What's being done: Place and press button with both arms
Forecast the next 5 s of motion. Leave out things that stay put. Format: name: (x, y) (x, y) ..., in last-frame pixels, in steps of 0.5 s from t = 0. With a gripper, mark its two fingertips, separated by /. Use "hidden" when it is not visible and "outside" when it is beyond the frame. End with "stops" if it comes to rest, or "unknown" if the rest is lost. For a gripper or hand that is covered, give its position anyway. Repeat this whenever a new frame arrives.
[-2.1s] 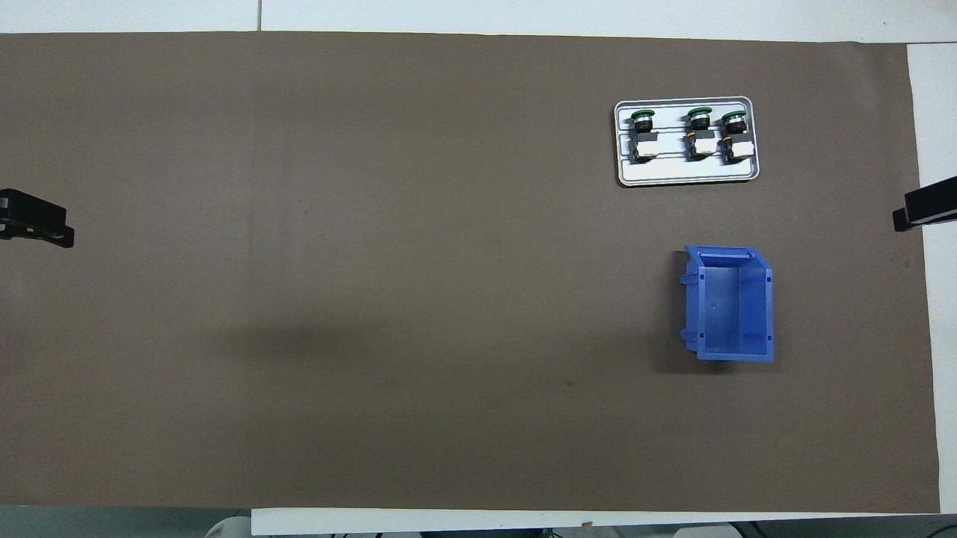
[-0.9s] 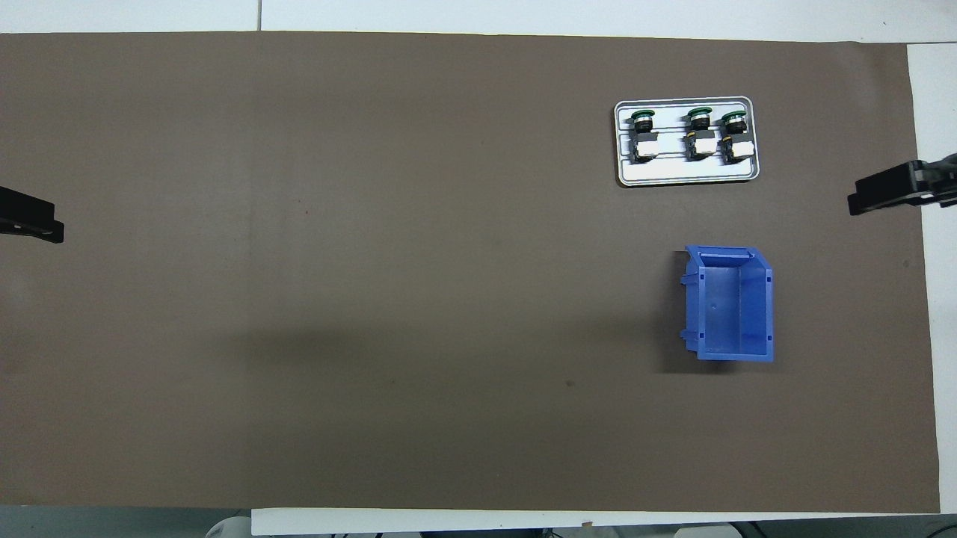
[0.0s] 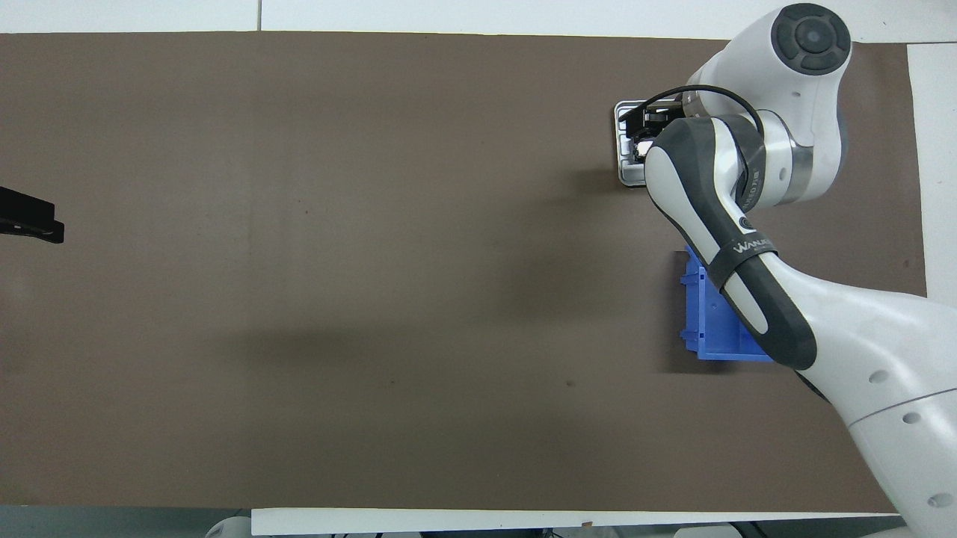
robot's right gripper: (694, 136)/(638, 137) (675, 141)/(629, 142) (661, 147)/(629, 148) (658, 143)/(635, 144) (613, 161)/(589, 156) (521, 220)/(501, 206) (476, 257)/(465, 237) (456, 258)/(456, 235) (450, 267)/(451, 245) (444, 271)/(442, 223) (582, 222)/(560, 159)

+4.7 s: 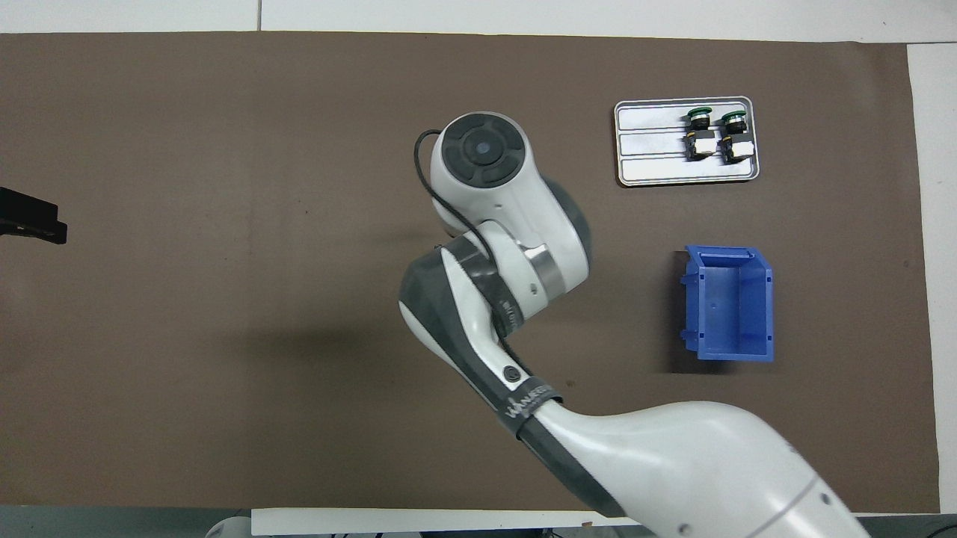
robot's left gripper: (53, 233)/outside (60, 228)/outside (134, 221)/(57, 260) (248, 210)/(194, 261) (353, 202)/(323, 258) (419, 222)/(401, 276) (453, 226)/(441, 279) (464, 225)/(456, 276) (467, 233)/(462, 280) (467, 243)/(464, 269) (467, 245)/(465, 263)
robot's right gripper: (474, 259)/(465, 204) (649, 211)/(613, 151) (832, 192)/(765, 160) (902, 177)/(826, 168) (930, 210)/(851, 202) (940, 210)/(860, 205) (941, 214)/(859, 210) (950, 216)/(867, 211) stops

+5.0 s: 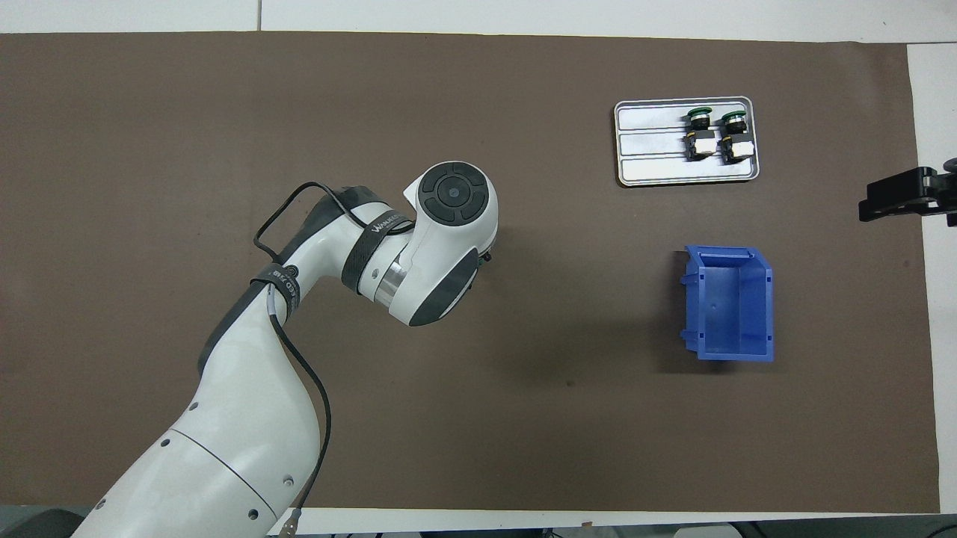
green push button: hidden (446, 226) (411, 221) (402, 224) (404, 222) (405, 220) (406, 218) (392, 230) (391, 240) (397, 244) (407, 247)
robot's left gripper: (467, 244)/(465, 262) (459, 219)/(457, 238) (413, 210)/(411, 231) (403, 213)/(400, 233) (399, 207)/(399, 227) (401, 210)/(401, 230) (409, 206)/(410, 227) (388, 214)/(390, 234) (388, 233)/(390, 253) (398, 233)/(401, 252) (410, 235)/(413, 254)

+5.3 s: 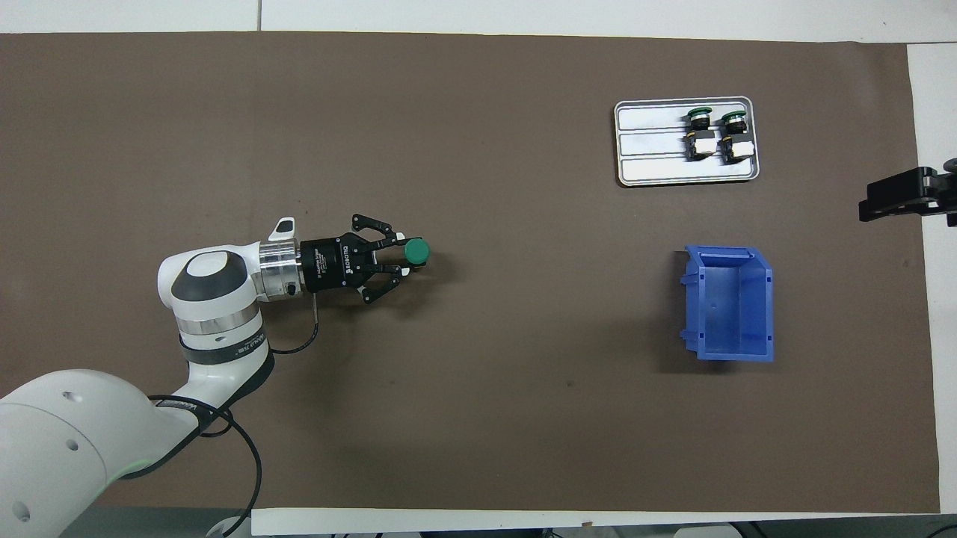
robot's left gripper: (416, 239)/(419, 258) (418, 240)/(421, 259) (417, 240)/(420, 259) (419, 241)/(422, 260) (418, 239)/(421, 260) (406, 222)/(414, 273) (402, 218)/(412, 271) (384, 222)/(387, 277) (352, 212)/(351, 270) (321, 200)/(310, 259) (309, 195)/(285, 251)

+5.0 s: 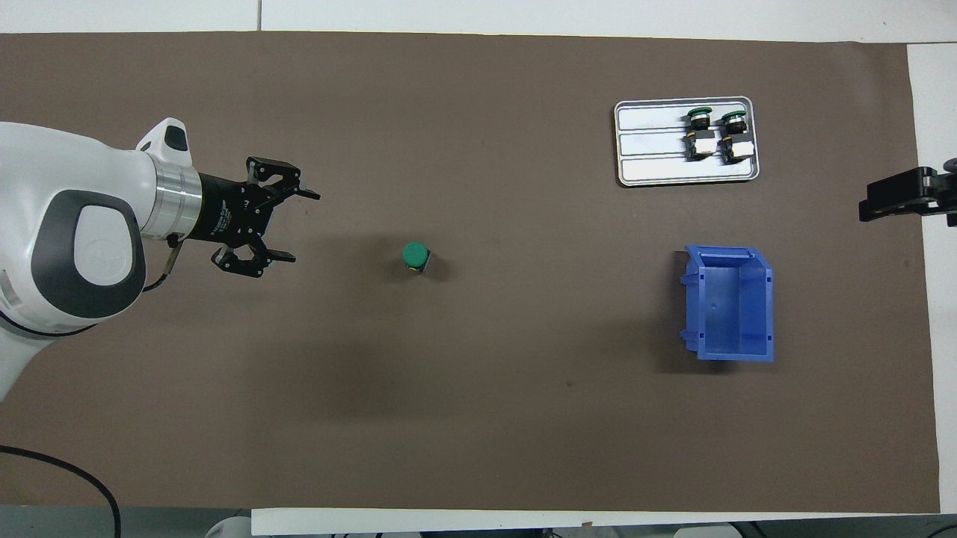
robot's left gripper: (310, 195)/(288, 252) (305, 197)/(261, 240) (316, 213)/(260, 239) (337, 240)/(306, 246) (380, 243)/(372, 244) (398, 236)/(397, 236) (402, 237)/(402, 237) (409, 243)/(409, 243) (407, 244)/(407, 244) (406, 243)/(405, 243) (402, 239)/(398, 240)

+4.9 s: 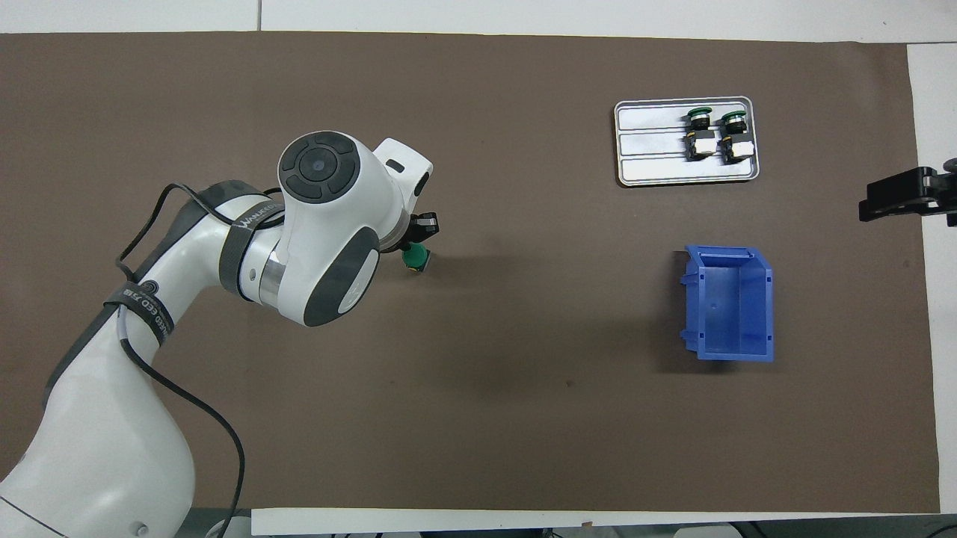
robot's left gripper: (403, 241)/(401, 241) (384, 217)/(352, 226) (302, 201)/(240, 217) (161, 217)/(92, 225) (92, 235)/(14, 242) (52, 234)/outside (52, 232)/outside stops
robot's right gripper: (950, 216)/(867, 211) (950, 216)/(867, 211) (950, 216)/(867, 211) (939, 220)/(857, 216) (722, 208)/(646, 192) (497, 215)/(440, 188) (430, 239)/(380, 211) (434, 253)/(385, 230) (444, 259)/(395, 237) (441, 257)/(392, 235) (433, 264)/(404, 251)

